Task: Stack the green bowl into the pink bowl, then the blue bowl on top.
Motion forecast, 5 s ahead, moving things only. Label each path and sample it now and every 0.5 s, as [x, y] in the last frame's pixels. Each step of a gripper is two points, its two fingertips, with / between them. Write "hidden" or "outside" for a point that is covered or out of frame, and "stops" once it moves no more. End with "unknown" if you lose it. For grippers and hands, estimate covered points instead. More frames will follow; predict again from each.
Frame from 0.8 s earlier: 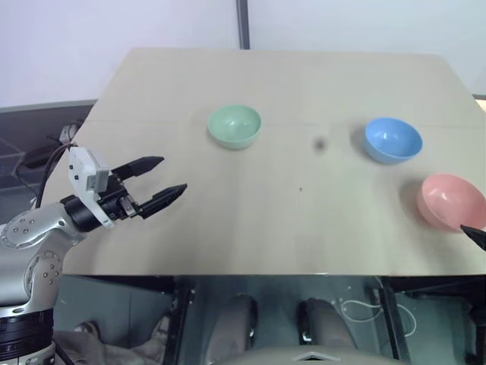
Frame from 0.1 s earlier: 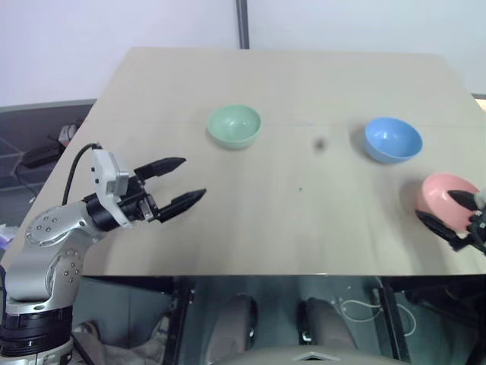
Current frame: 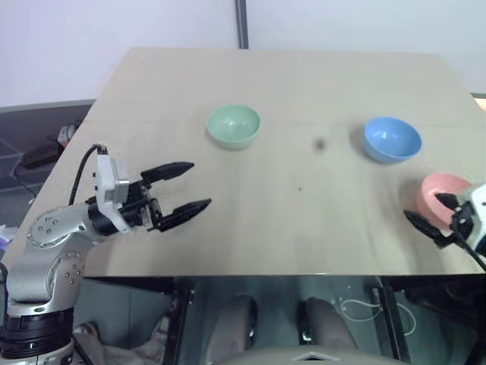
pink bowl: [453, 202] [403, 182] [348, 177] [328, 176] stops
green bowl: [234, 126] [234, 126] [234, 126] [234, 126] [234, 125] [263, 120] [313, 148] [331, 169] stops
blue bowl: [392, 140] [392, 140] [392, 140] [392, 140] [392, 140] [392, 140] [392, 140] [392, 140] [390, 138] [396, 122] [332, 156]
left gripper: [194, 164]/[212, 200] [200, 162]/[212, 201] [197, 157]/[213, 193] [202, 131]/[222, 165] [225, 126]/[233, 150] [261, 133]/[258, 152] [314, 147]/[304, 176] [291, 140]/[297, 174] [245, 150]/[261, 183] [231, 146]/[250, 179] [234, 142]/[253, 174]
right gripper: [403, 211]/[435, 195] [369, 198]/[392, 191] [319, 204]/[332, 193] [301, 191]/[317, 170] [319, 173]/[342, 149] [343, 182]/[369, 160] [368, 187]/[399, 167] [384, 168]/[412, 149] [368, 161]/[384, 145] [370, 143]/[384, 138] [316, 176]/[338, 157]

